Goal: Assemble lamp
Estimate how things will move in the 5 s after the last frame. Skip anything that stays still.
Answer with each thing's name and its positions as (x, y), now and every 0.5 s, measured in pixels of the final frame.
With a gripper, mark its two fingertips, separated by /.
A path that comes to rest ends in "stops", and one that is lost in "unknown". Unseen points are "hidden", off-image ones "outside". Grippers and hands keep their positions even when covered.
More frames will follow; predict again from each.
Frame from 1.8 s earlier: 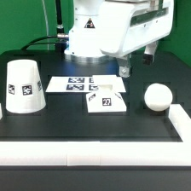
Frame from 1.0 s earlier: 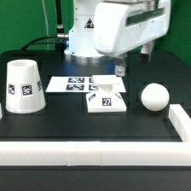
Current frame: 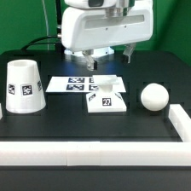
white lamp base: (106, 96) (106, 96) (106, 96) (106, 96) (106, 96) (106, 96) (112, 102) (131, 117) (148, 127) (161, 132) (161, 132)
gripper: (97, 70)/(122, 64) (90, 69)/(122, 66) (89, 74)/(121, 72) (89, 86)/(120, 84) (93, 86)/(118, 85) (94, 86)/(118, 85) (96, 89)/(121, 88) (113, 104)/(141, 102) (138, 119)/(170, 116) (147, 121)/(180, 119) (142, 122)/(184, 119)

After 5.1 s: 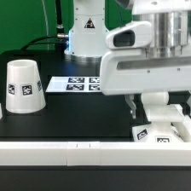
white lamp bulb: (155, 97) (155, 97) (155, 97) (155, 97) (155, 97) (155, 97) (155, 97) (155, 97) (154, 94) (152, 81) (149, 68)
gripper: (142, 121)/(184, 118) (142, 91)/(179, 90) (142, 85)/(177, 84) (138, 84)/(172, 84) (137, 84)/(170, 83) (138, 87)/(170, 86) (139, 91)/(171, 91) (140, 97)/(171, 97) (139, 101)/(170, 101) (141, 102)/(166, 101) (135, 79)/(162, 77)

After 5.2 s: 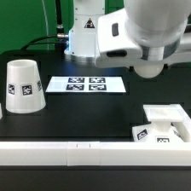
white lamp bulb: (148, 63) (152, 59) (156, 56) (159, 56) (162, 57) (165, 58) (166, 58) (167, 65) (167, 72) (167, 78) (166, 82)
gripper: (133, 70)/(162, 68) (136, 76)/(165, 74) (140, 60)/(172, 56) (143, 58)/(176, 54) (150, 58)/(184, 54) (152, 59)/(184, 57) (152, 57)/(184, 55) (156, 63)/(188, 62) (155, 72)/(186, 70) (154, 79)/(184, 77) (154, 83)/(184, 80)

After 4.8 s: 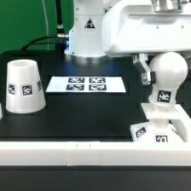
white lamp base: (159, 130) (160, 130) (160, 130) (160, 130) (160, 130) (160, 130) (160, 130) (161, 130) (162, 131) stops
gripper: (154, 83)/(184, 80) (151, 83)/(187, 80) (150, 63)/(187, 61) (150, 62)/(187, 59) (155, 70)/(189, 63) (154, 77)/(185, 70) (155, 77)/(181, 72) (153, 77)/(184, 72) (148, 76)/(186, 75) (153, 74)/(187, 77) (157, 73)/(185, 79)

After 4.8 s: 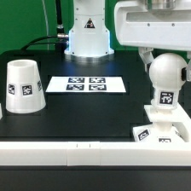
gripper: (155, 74)/(185, 78) (157, 73)/(186, 78) (151, 74)/outside (151, 74)/outside (154, 76)/(189, 71) (160, 78)/(181, 72) (170, 80)/(171, 72) (177, 82)/(161, 72) (175, 81)/(159, 73) (169, 81)/(159, 73) (160, 81)/(167, 74)

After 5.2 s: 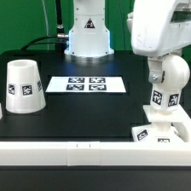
white lamp bulb: (168, 84) (168, 84) (166, 85) (165, 85) (164, 85) (164, 85) (166, 85) stops
gripper: (158, 81)/(169, 74) (153, 80)/(177, 76) (147, 79)/(182, 78) (146, 76)/(183, 79) (150, 75)/(183, 81) (155, 74)/(182, 81) (164, 73)/(184, 82) (158, 73)/(189, 82) (152, 73)/outside (151, 76)/outside (151, 79)/(185, 74)

